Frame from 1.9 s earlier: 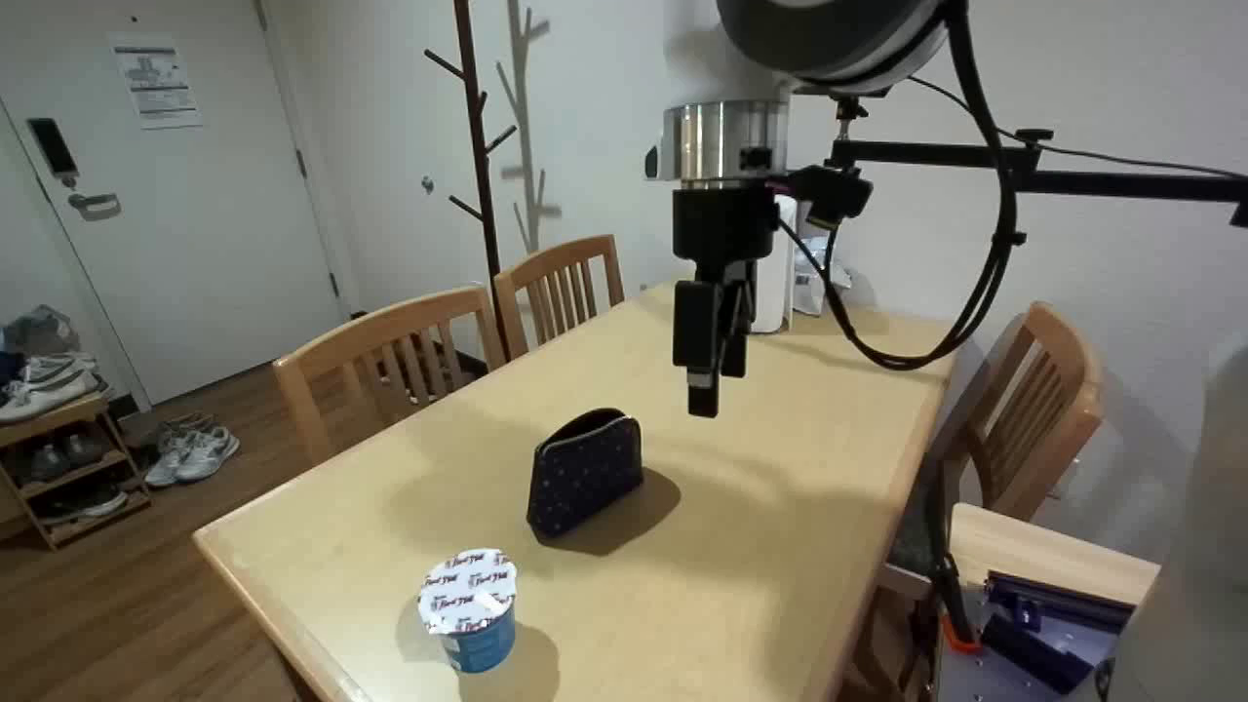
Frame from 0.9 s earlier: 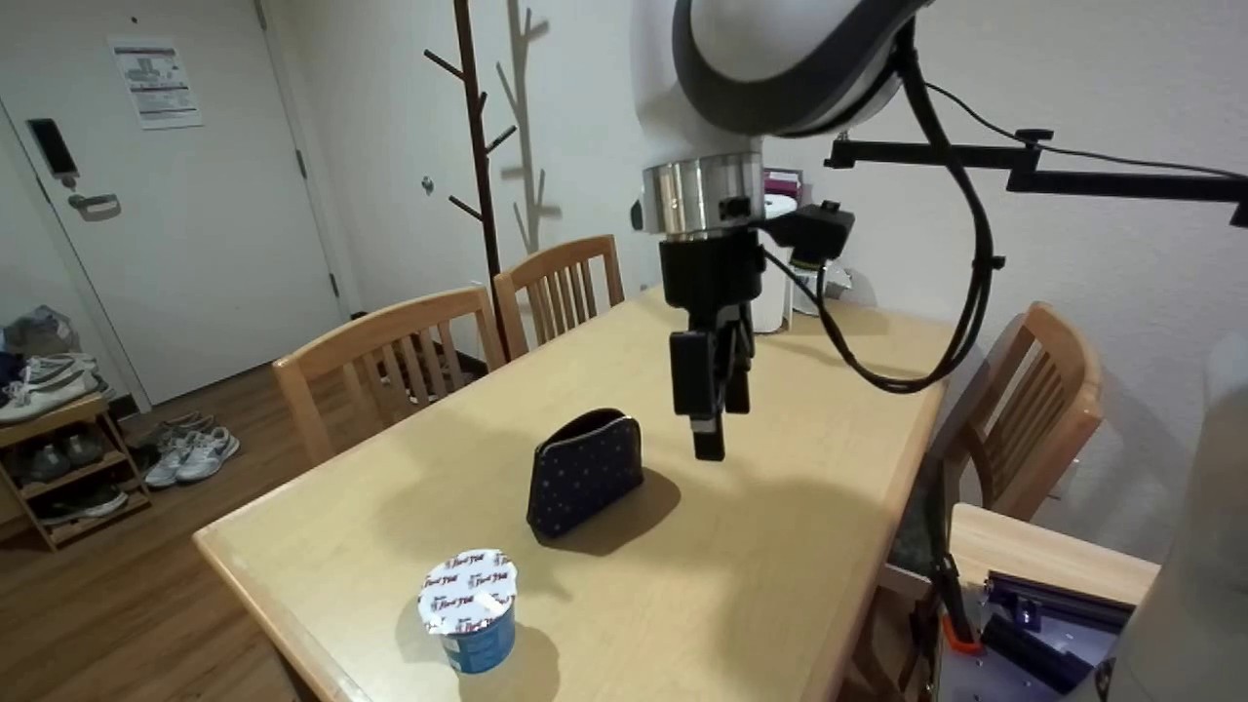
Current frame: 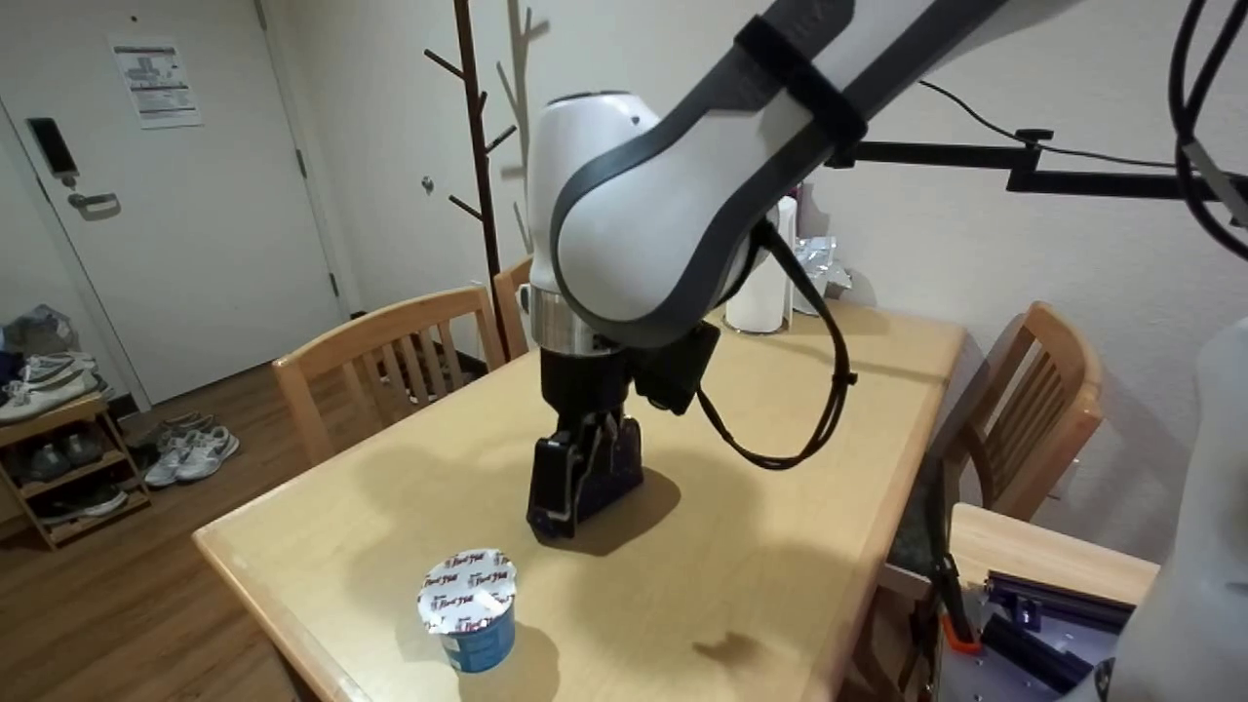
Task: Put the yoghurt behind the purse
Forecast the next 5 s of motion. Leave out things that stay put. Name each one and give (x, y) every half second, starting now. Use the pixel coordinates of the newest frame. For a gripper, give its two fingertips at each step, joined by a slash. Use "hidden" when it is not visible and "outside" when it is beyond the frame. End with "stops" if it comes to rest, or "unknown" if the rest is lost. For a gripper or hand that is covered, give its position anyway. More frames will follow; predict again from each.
blue yoghurt cup with foil lid: (470, 610) (470, 610) (470, 610) (470, 610) (455, 599) (433, 589) (419, 573) (420, 557) (422, 546) (439, 526) (456, 506)
gripper: (602, 474)/(567, 531) (580, 550)/(529, 610) (580, 569)/(529, 631) (567, 571)/(517, 638) (561, 580)/(496, 632) (503, 635)/(429, 684) (484, 591)/(414, 640) (478, 547)/(411, 597) (471, 546)/(401, 592) (488, 513)/(416, 535) (493, 505)/(422, 523)

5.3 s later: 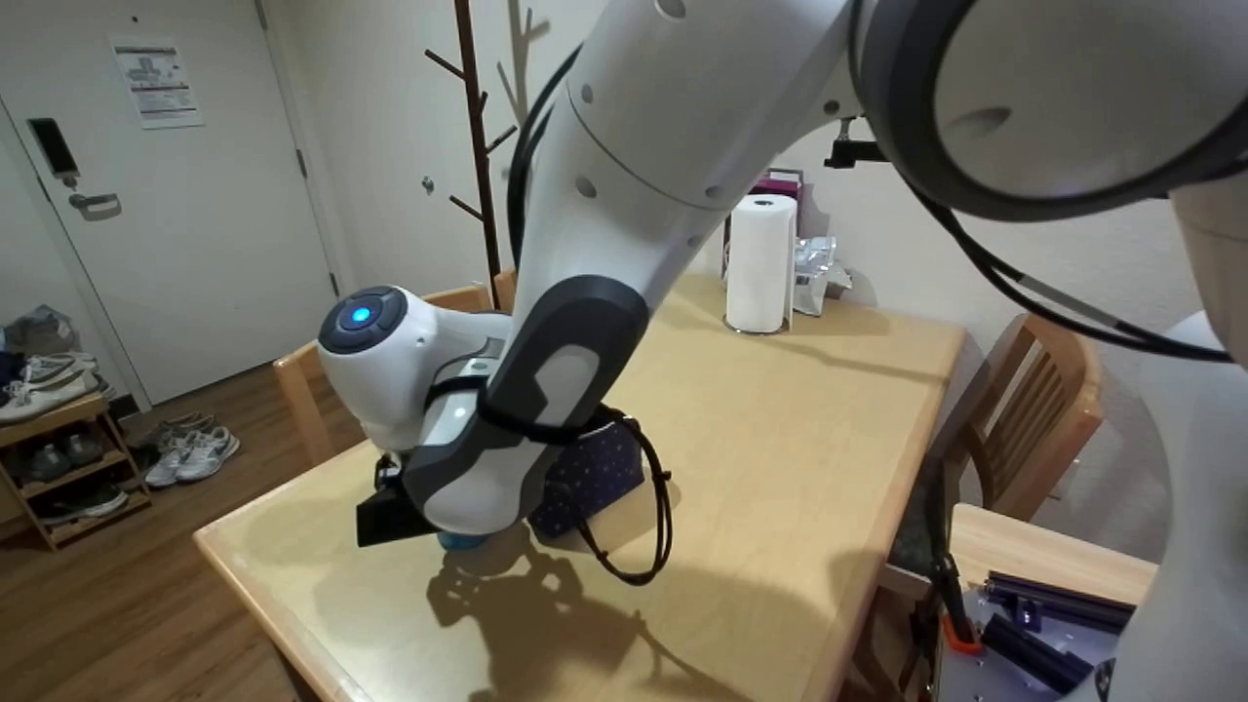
blue yoghurt cup with foil lid: (458, 503) (474, 474) (474, 474) (474, 474) (474, 474) (474, 474) (475, 472) (481, 467) (486, 464) stops
gripper: (496, 491)/(428, 504) (507, 421)/(445, 421) (506, 432)/(444, 433) (498, 411)/(434, 409) (471, 422)/(400, 427) (487, 455)/(419, 461) (503, 482)/(443, 476) (511, 460)/(456, 447) (535, 439)/(484, 423) (530, 439)/(479, 423) (498, 389)/(442, 370)

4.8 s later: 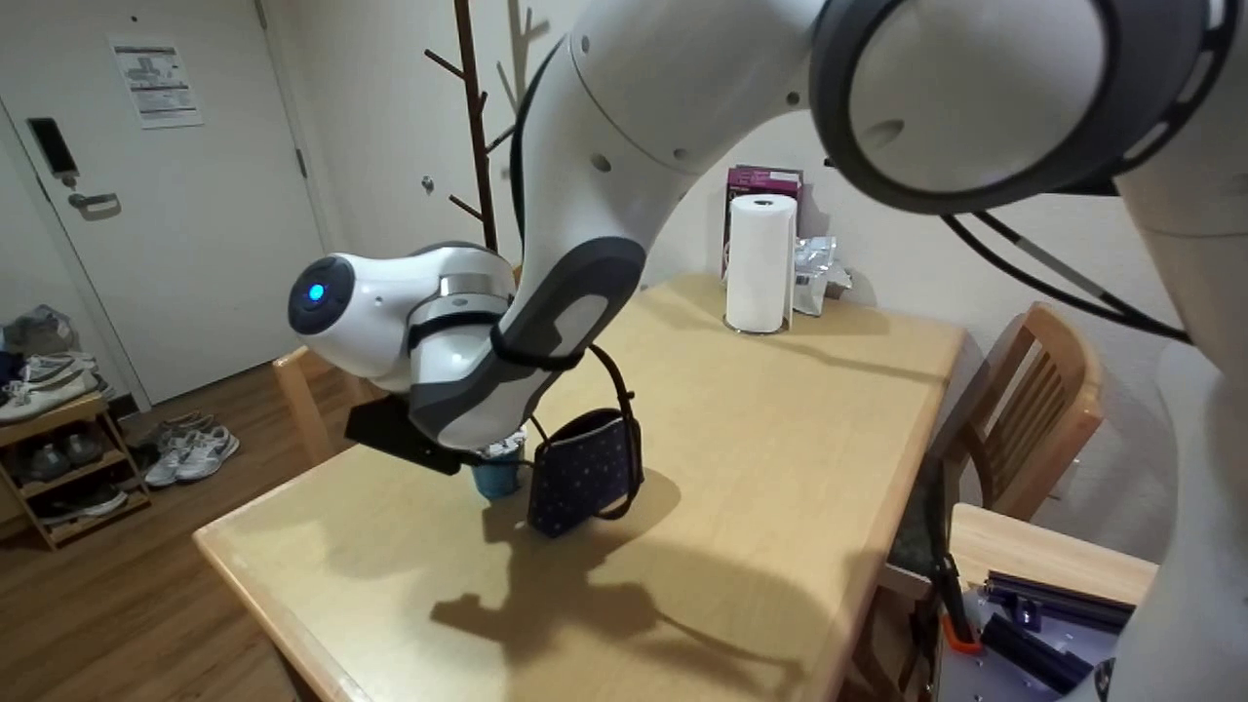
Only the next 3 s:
blue yoghurt cup with foil lid: (493, 458) (493, 458) (496, 457) (507, 454) (524, 451) stops
gripper: (514, 409)/(461, 391) (483, 421)/(426, 401) (511, 480)/(462, 459) (527, 475)/(483, 454) (550, 455)/(508, 436) (528, 468)/(482, 451) (480, 448)/(424, 441)

